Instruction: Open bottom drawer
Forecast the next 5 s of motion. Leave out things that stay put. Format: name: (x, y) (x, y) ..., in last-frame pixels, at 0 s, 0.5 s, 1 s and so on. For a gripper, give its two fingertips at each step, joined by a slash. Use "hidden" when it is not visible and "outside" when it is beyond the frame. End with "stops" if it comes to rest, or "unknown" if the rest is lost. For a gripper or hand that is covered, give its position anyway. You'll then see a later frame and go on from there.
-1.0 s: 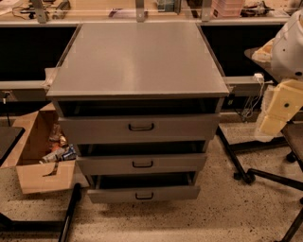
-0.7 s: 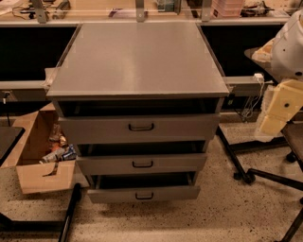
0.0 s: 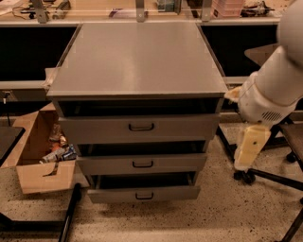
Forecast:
robot gripper with yellow fingers: (225, 95)/(240, 168) (207, 133)/(218, 194) (203, 143)/(210, 200) (192, 159)/(201, 212) (186, 170)/(194, 220) (184, 178)/(190, 225) (182, 182)/(186, 226) (180, 185)/(184, 226) (178, 184)/(183, 224) (175, 184)/(180, 220) (172, 184)/(176, 214)

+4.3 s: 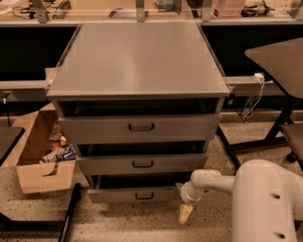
grey drawer with black handle: (144, 188) (144, 188) (144, 188) (144, 190) (144, 194) (144, 198) (144, 198) (144, 198) (144, 198) (144, 200) (144, 202)
robot gripper with yellow fingers: (176, 184)/(181, 223) (173, 184)/(177, 216) (170, 184)/(173, 210) (169, 187)/(170, 207) (169, 195)/(170, 210) (169, 200)/(170, 213) (169, 200)/(170, 213) (166, 193)/(172, 220) (166, 195)/(174, 227) (166, 201)/(175, 234) (166, 209)/(172, 233)

